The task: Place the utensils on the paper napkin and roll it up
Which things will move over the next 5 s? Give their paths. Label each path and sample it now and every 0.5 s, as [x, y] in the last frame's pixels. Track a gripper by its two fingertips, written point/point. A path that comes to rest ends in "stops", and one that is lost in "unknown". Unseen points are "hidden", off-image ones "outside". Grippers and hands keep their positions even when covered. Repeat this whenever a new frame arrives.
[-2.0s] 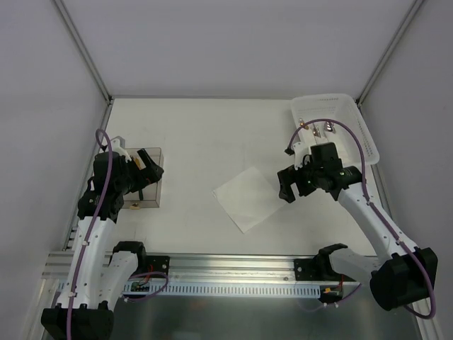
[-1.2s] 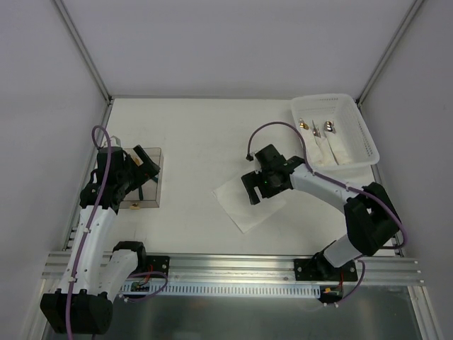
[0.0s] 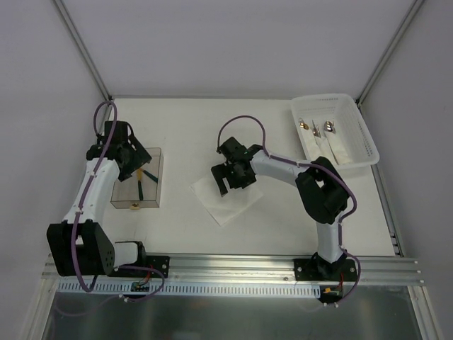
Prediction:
gold spoon with dark handle: [141, 168] [141, 168] [141, 168] [150, 170] [180, 173] [209, 177] [231, 181] [231, 184] stops
robot's left gripper: [131, 174]/[147, 162] [136, 176]/[147, 165] [145, 178]/[151, 170] [148, 172]/[149, 171] [146, 137]/[148, 136] [210, 163]/[212, 163] [229, 186]/[231, 187] [229, 191]/[232, 191] [230, 193]/[233, 193] [227, 189]/[237, 189] [160, 165]/[169, 160]
robot's right gripper: [222, 195]/[242, 187] [227, 175]/[248, 165] [263, 170]/[285, 167] [265, 168]/[286, 166] [268, 171]/[288, 168] [293, 167]/[312, 171] [297, 169]/[314, 174] stops

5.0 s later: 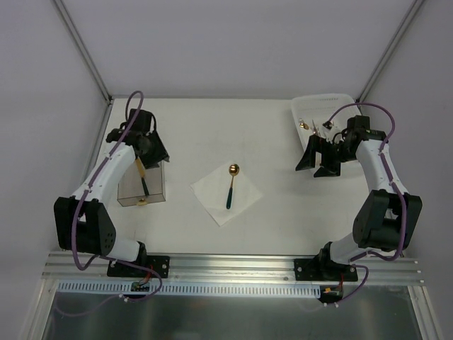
gold knife with dark handle: [142, 176] [142, 176] [142, 176] [150, 157] [159, 134] [180, 133] [217, 168] [225, 179] [224, 184] stops
robot's left gripper: [160, 165]/[169, 160] [139, 182]/[144, 179] [139, 180]/[144, 177] [143, 182]/[145, 181] [134, 156]/[136, 155] [196, 148]/[199, 148] [222, 180]/[224, 180] [223, 187]/[226, 187] [223, 192]/[226, 192] [220, 188]/[230, 188] [207, 188]/[213, 189]
robot's right gripper: [297, 169]/[314, 175] [297, 169]/[314, 175] [296, 169]/[312, 175] [295, 169]/[312, 176] [295, 169]/[312, 176] [296, 171]/[312, 177] [296, 172]/[313, 179] [296, 172]/[313, 178] [296, 172]/[313, 178] [296, 172]/[312, 178] [283, 178]/[294, 181]

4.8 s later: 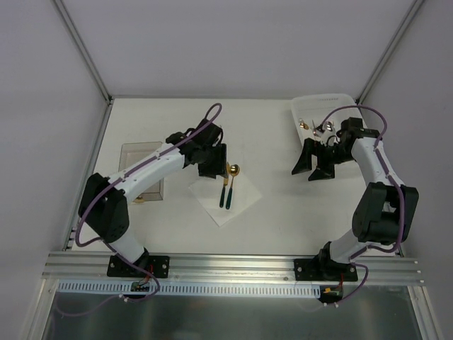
robot's left gripper: [216, 177]/[227, 177] [198, 195]/[203, 196] [183, 188]/[190, 185] [176, 178]/[184, 171] [174, 177]/[182, 169] [173, 177]/[182, 168] [173, 177]/[182, 169] [172, 179]/[182, 171] [182, 187]/[193, 181] [200, 189]/[205, 188] [221, 195]/[221, 195]
robot's right gripper: [292, 173]/[308, 179] [267, 187]/[274, 186] [236, 211]/[240, 200] [222, 224]/[223, 211] [219, 231]/[219, 218] [218, 223]/[218, 218] [223, 211]/[223, 211] [224, 200]/[224, 200] [225, 199]/[225, 199] [226, 196]/[226, 196] [227, 195]/[227, 195]

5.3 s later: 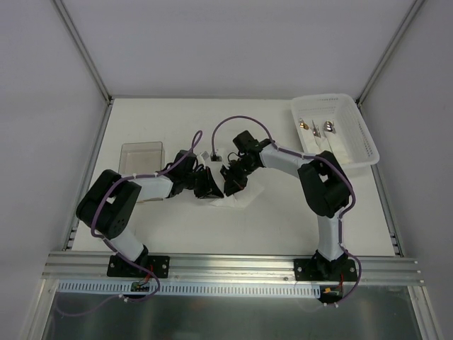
robot's right gripper: [227, 195]/[227, 195] [226, 194]/[226, 194] [226, 194]/[226, 194] [226, 195]/[227, 193] [229, 186]/[230, 183] [241, 192]/[241, 191] [236, 198]/[236, 197] [237, 203]/[237, 203] [237, 202]/[237, 202] [236, 184]/[237, 184] [237, 186]/[237, 186]

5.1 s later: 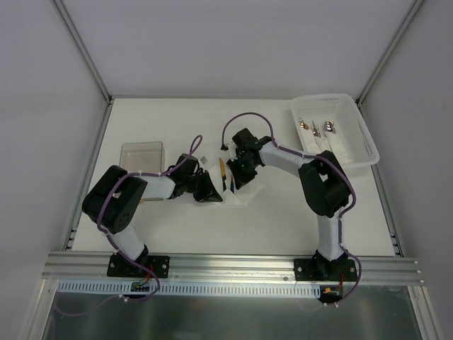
robot's left gripper: [221, 199]/[222, 199] [221, 199]/[222, 199] [221, 199]/[222, 199] [221, 199]/[222, 199] [222, 199]/[222, 199] [222, 199]/[223, 199] [222, 200]/[223, 199] [222, 199]/[223, 199] [221, 200]/[223, 199] [216, 196]/[222, 194] [199, 201]/[209, 196]
robot's right gripper: [237, 188]/[237, 188] [236, 188]/[237, 188] [235, 189]/[238, 188] [234, 189]/[237, 188] [234, 180]/[235, 180] [233, 189]/[235, 188] [231, 190]/[234, 189] [233, 193]/[235, 191] [233, 195]/[235, 194] stops

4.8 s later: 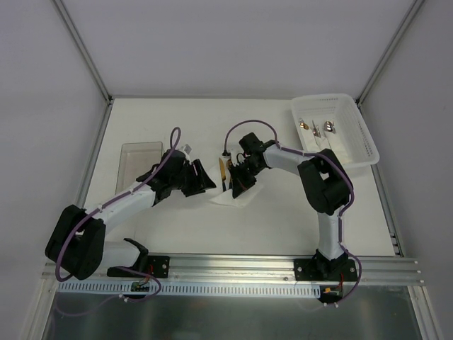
white paper napkin: [228, 185] [228, 185] [228, 185] [228, 185] [228, 185] [229, 185] [234, 184] [237, 184] [240, 183] stops
robot's left gripper: [205, 190]/[215, 186] [189, 207]/[199, 200] [193, 200]/[200, 192] [196, 195]/[200, 189] [195, 194]/[197, 192] [199, 187]/[199, 186] [214, 184]/[215, 184] [231, 188]/[232, 188] [234, 190]/[234, 189] stops
robot's right gripper: [234, 197]/[234, 197] [234, 197]/[234, 197] [234, 197]/[234, 197] [234, 198]/[234, 198] [234, 197]/[234, 197] [234, 198]/[234, 197] [233, 198]/[233, 197] [233, 198]/[233, 198] [236, 196]/[237, 196] [239, 186]/[240, 186] [244, 191]/[245, 191]

